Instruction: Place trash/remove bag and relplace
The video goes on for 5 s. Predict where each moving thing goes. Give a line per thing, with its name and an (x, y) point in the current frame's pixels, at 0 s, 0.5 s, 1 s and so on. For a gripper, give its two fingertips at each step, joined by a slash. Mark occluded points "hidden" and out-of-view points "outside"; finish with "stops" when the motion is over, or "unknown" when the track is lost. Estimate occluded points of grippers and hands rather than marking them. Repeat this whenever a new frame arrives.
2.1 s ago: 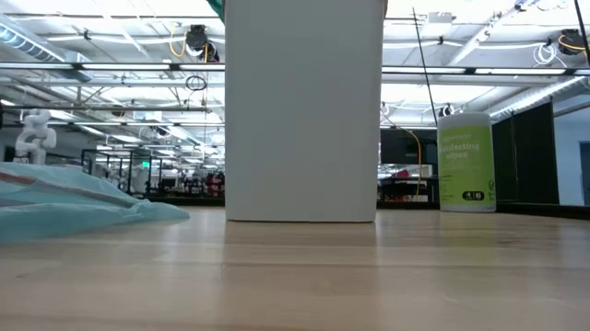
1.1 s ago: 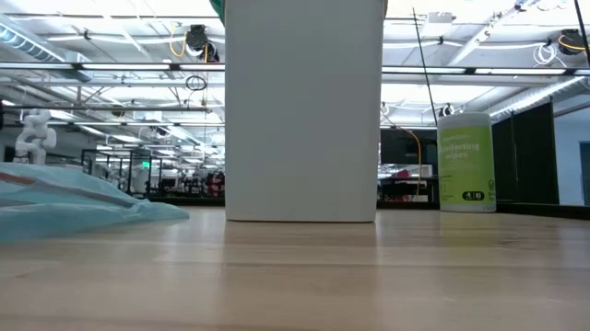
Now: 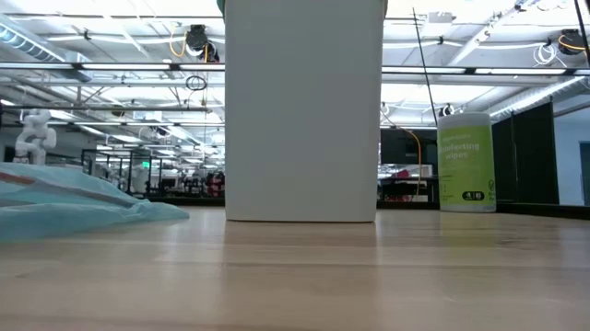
robot's right gripper: outside (280, 31)/(281, 42) (272, 27)/(272, 28) outside outside outside outside outside outside outside outside

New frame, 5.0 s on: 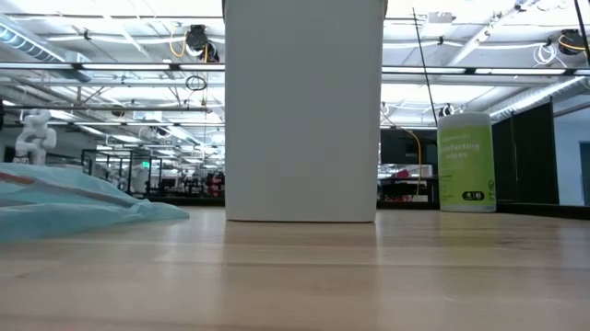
white trash bin: (303, 109) (303, 109) (303, 109) (303, 109) (303, 109) (303, 109) (303, 109) (302, 109) (302, 109) (294, 109) (286, 109)
robot's right gripper: outside outside outside outside outside (361, 4)/(356, 15) outside outside outside outside outside

